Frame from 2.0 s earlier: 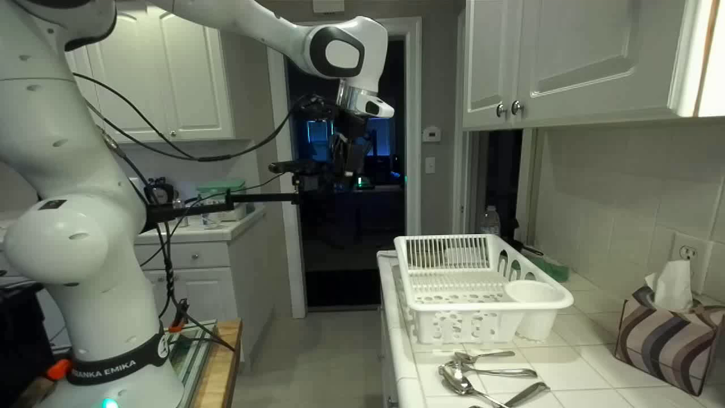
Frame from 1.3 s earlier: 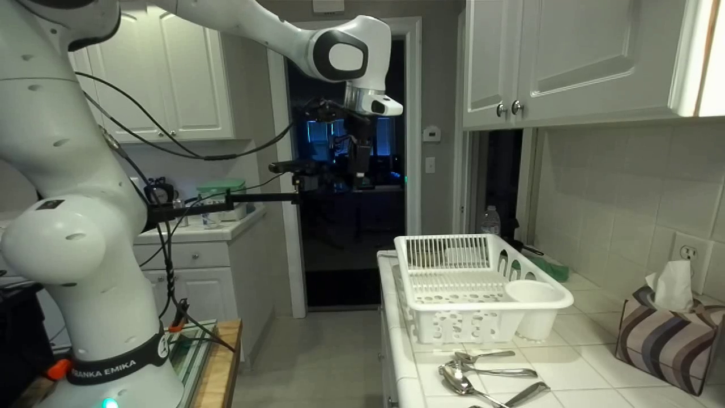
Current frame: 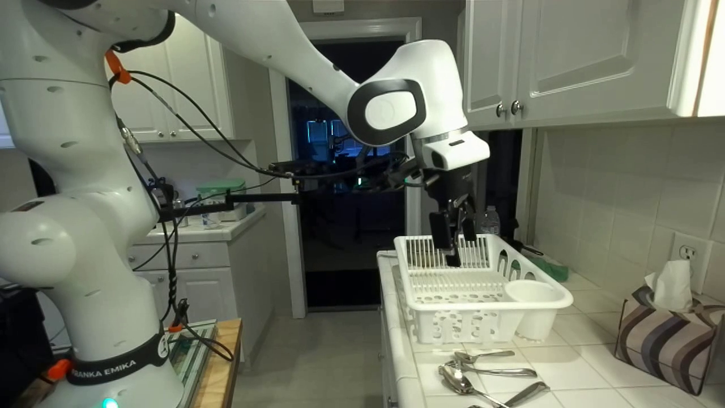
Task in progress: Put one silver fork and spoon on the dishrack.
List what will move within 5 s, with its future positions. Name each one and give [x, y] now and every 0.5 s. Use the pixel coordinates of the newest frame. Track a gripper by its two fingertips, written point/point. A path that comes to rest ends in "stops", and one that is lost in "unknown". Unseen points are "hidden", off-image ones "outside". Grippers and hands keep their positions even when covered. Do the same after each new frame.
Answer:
gripper: [456, 265]/[472, 242] [458, 269]/[474, 246] [469, 325]/[486, 299] [488, 369]/[502, 337] [494, 390]/[504, 356] [493, 404]/[503, 371] outside/[499, 381] outside/[505, 382] outside/[512, 387] outside/[513, 399] [513, 407]/[514, 402]

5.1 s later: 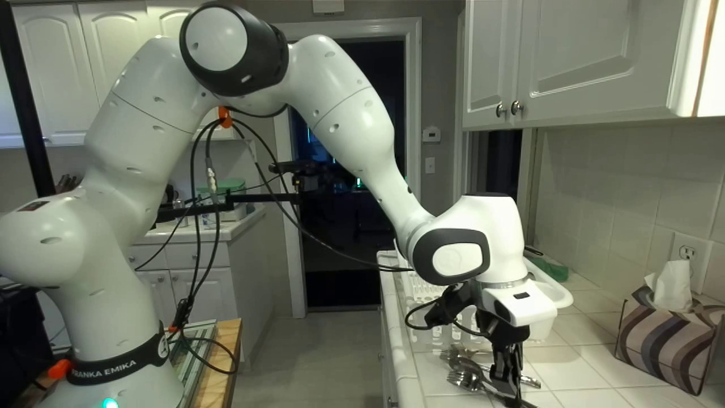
silver spoon: [491, 386] [496, 387] [510, 379] [541, 347] [563, 301] [567, 264] [571, 264] [569, 271] [568, 277] [563, 287] [556, 296]
gripper: [514, 407]/[515, 402] [518, 406]/[518, 403] [525, 396]/[526, 393] [550, 362]/[551, 359] [574, 306]/[574, 303] [577, 266]/[576, 264] [581, 266]/[581, 264] [577, 271]/[576, 269] [577, 279]/[576, 277] [571, 286]/[570, 284] [567, 291]/[562, 278]

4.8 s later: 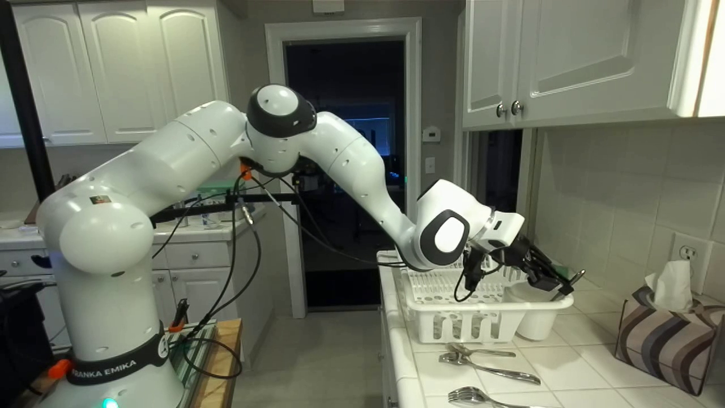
gripper: [568, 290]/[565, 283] [561, 291]/[556, 271] [550, 284]/[549, 259] [533, 317]/[533, 292] [520, 370]/[521, 337] [508, 405]/[512, 367] outside/[508, 383] outside/[510, 397] outside/[517, 389] outside/[538, 392] outside

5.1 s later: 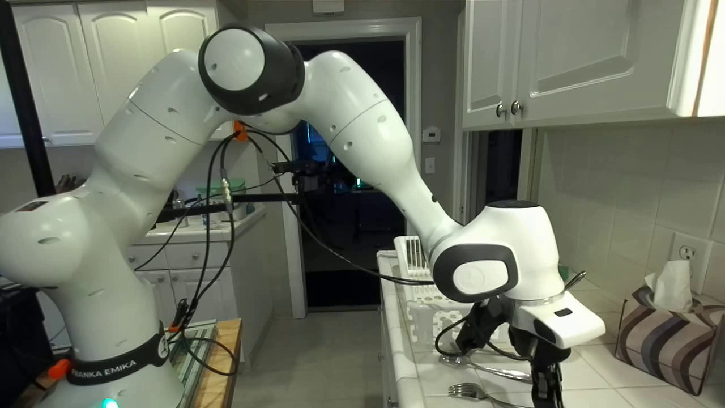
large silver fork: [507, 402] [510, 402] [526, 391] [550, 366] [574, 329] [579, 289] [575, 266] [575, 268] [575, 270] [574, 272] [569, 280]
gripper: outside outside outside [593, 386]/[593, 377] [619, 342]/[619, 334] [620, 294]/[620, 287] [611, 261]/[610, 254] [609, 269]/[608, 262] [606, 267]/[605, 261] [604, 264]/[602, 258] [593, 272]/[592, 267]

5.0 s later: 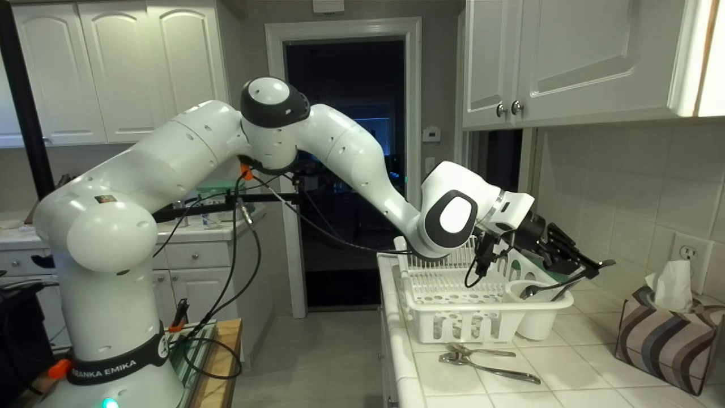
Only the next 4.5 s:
large silver fork: [569, 280] [564, 284] [564, 284] [563, 285] [561, 290] [559, 296] stops
gripper: [593, 272]/[592, 267] [585, 276]/[584, 270] [584, 277]/[583, 271] [582, 277]/[581, 272] [579, 279]/[578, 274] [575, 282]/[570, 266] [559, 272]/[553, 249] [550, 268]/[540, 249] [523, 270]/[510, 252] [507, 267]/[495, 248]

